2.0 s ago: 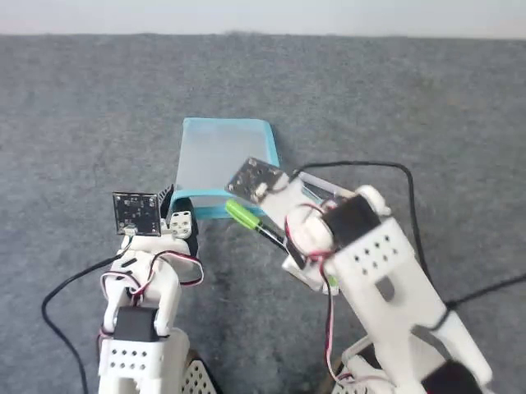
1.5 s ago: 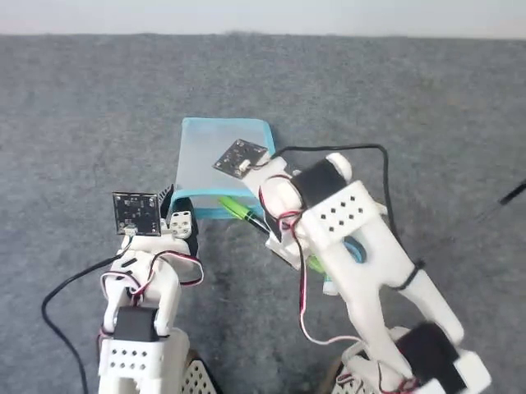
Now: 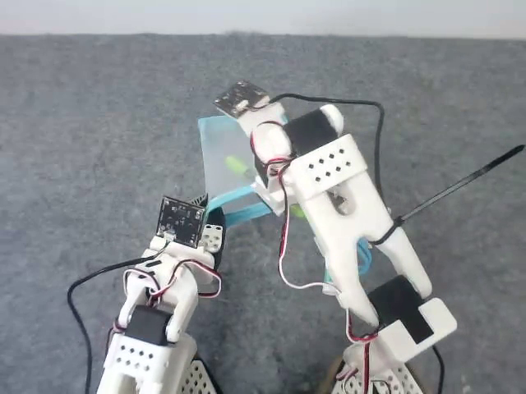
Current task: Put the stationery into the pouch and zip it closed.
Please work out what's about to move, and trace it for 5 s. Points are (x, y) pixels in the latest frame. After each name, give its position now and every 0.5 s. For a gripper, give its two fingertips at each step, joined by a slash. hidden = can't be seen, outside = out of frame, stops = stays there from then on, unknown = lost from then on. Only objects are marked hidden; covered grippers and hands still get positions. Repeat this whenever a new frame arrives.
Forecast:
translucent blue zipper pouch: (250, 167) (253, 167) (246, 164) (236, 159) (229, 156) (221, 152) (236, 151) (240, 152) (241, 158) stops
green and black marker: (266, 187) (255, 184) (245, 175) (237, 166) (229, 159) (222, 152) (233, 144) (235, 142) (234, 145) stops
left gripper: (207, 194)/(215, 199) (209, 194)/(216, 199) (205, 193)/(212, 198) (201, 192)/(209, 197) (201, 191)/(209, 196) (201, 191)/(209, 195) (208, 190)/(215, 195) (205, 190)/(212, 195) (192, 189)/(200, 194) stops
right gripper: (277, 201)/(284, 193) (264, 193)/(272, 184) (255, 186)/(266, 174) (251, 181)/(264, 169) (248, 179)/(262, 167) (245, 177)/(260, 166) (256, 179)/(272, 167) (289, 194)/(307, 182) (351, 222)/(369, 210) (374, 230)/(391, 217) (387, 232)/(403, 218)

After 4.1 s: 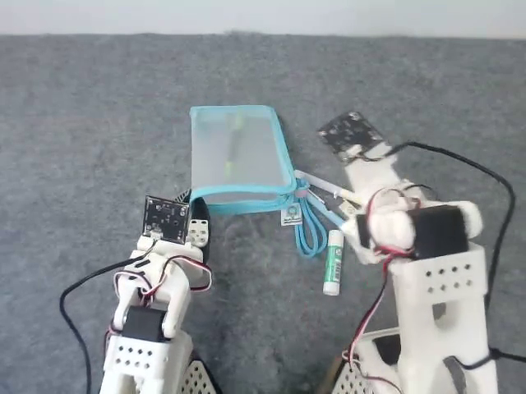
right gripper: (363, 228)/(381, 215) (376, 230)/(393, 217) (389, 228)/(405, 214) (392, 211)/(408, 197) (392, 202)/(408, 188) (389, 200)/(405, 185) (386, 201)/(401, 185) (381, 203)/(395, 186) (373, 206)/(385, 190) (370, 211)/(381, 195) (379, 213)/(386, 202)

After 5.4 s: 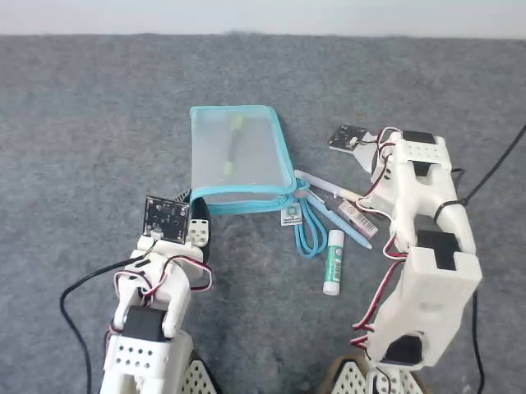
lavender and cream pen: (342, 192) (355, 180) (386, 172) (386, 172) (389, 171) (388, 172) (379, 179) (374, 181) (382, 182) (395, 183) (348, 218)
right gripper: (379, 213)/(384, 204) (379, 212)/(386, 205) (391, 211)/(400, 208) (392, 211)/(401, 208) (393, 212)/(402, 209) (393, 214)/(402, 212) (387, 219)/(396, 216) (384, 220)/(393, 217) (391, 221)/(400, 218) (402, 224)/(411, 221) (375, 260)/(384, 253)

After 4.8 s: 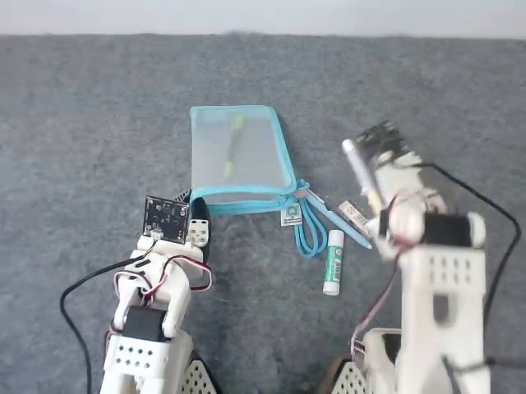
translucent blue zipper pouch: (242, 159) (242, 159) (242, 159) (242, 159) (239, 158) (224, 153) stops
green and black marker: (234, 146) (234, 146) (234, 146) (234, 146) (230, 145) (209, 142) stops
lavender and cream pen: (375, 199) (308, 245) (301, 235) (276, 212) (255, 184) (248, 140) (248, 138) stops
right gripper: (393, 245)/(403, 240) (348, 281)/(355, 272) (332, 266)/(339, 258) (304, 240)/(311, 233) (277, 211)/(284, 204) (258, 172)/(272, 166) (278, 175)/(294, 166) (299, 181)/(316, 169) (323, 198)/(338, 186) (346, 216)/(361, 203) (364, 230)/(378, 216)

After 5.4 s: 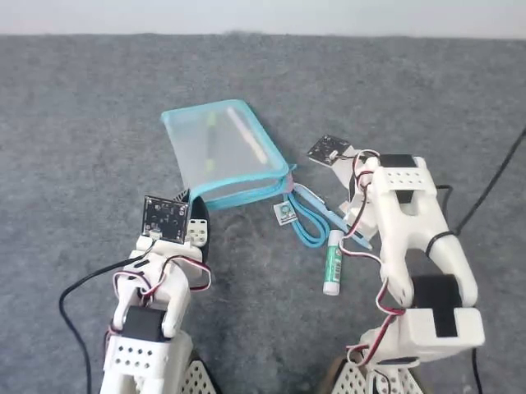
translucent blue zipper pouch: (225, 154) (225, 154) (225, 154) (225, 154) (227, 155) (230, 155) (233, 156) (233, 156) (238, 158) (243, 160) (243, 160)
green and black marker: (210, 143) (210, 143) (210, 143) (210, 143) (212, 143) (215, 144) (219, 144) (219, 144) (225, 146) (231, 147) hidden
pink eraser with barcode: (358, 219) (358, 219) (358, 218) (369, 215) (350, 218) (311, 225) (272, 232) (261, 201) (253, 176) (247, 162) (244, 157)
left gripper: (189, 189)/(196, 194) (189, 189)/(196, 194) (189, 189)/(196, 194) (189, 189)/(196, 194) (191, 189)/(198, 194) (193, 190)/(200, 195) (196, 190)/(203, 195) (196, 190)/(203, 195) (203, 192)/(210, 197) (211, 195)/(218, 200) (209, 195)/(216, 200)
right gripper: (362, 231)/(376, 218) (365, 233)/(376, 221) (367, 231)/(375, 220) (378, 228)/(387, 218) (360, 232)/(369, 221) (321, 240)/(329, 229) (282, 247)/(290, 236) (269, 216)/(278, 207) (260, 192)/(269, 183) (253, 179)/(265, 168) (261, 177)/(276, 164)

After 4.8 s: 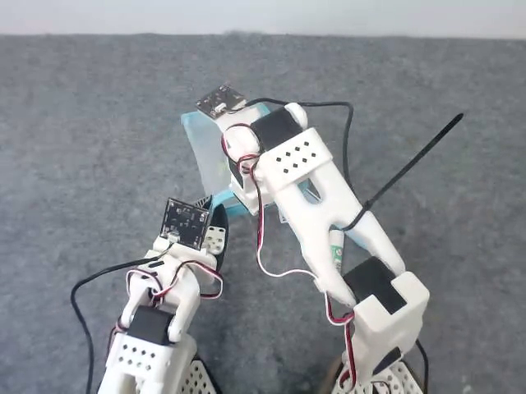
pink eraser with barcode: (245, 158) (242, 157) (242, 148) (245, 141) stops
light blue pen: (330, 215) hidden (330, 215) (330, 215) (330, 215) (330, 215) (330, 215) (330, 215) (353, 216) (348, 217) (330, 219)
left gripper: (212, 195)/(219, 200) (205, 195)/(212, 199) (195, 193)/(202, 198) stops
right gripper: (250, 177)/(265, 164) (278, 177)/(294, 164) (335, 222)/(352, 209) (352, 248)/(367, 233) (359, 249)/(373, 234) (358, 247)/(371, 232) (356, 245)/(368, 231) (358, 244)/(365, 236) (376, 247)/(383, 240) (373, 251)/(380, 244) (359, 256)/(367, 249)

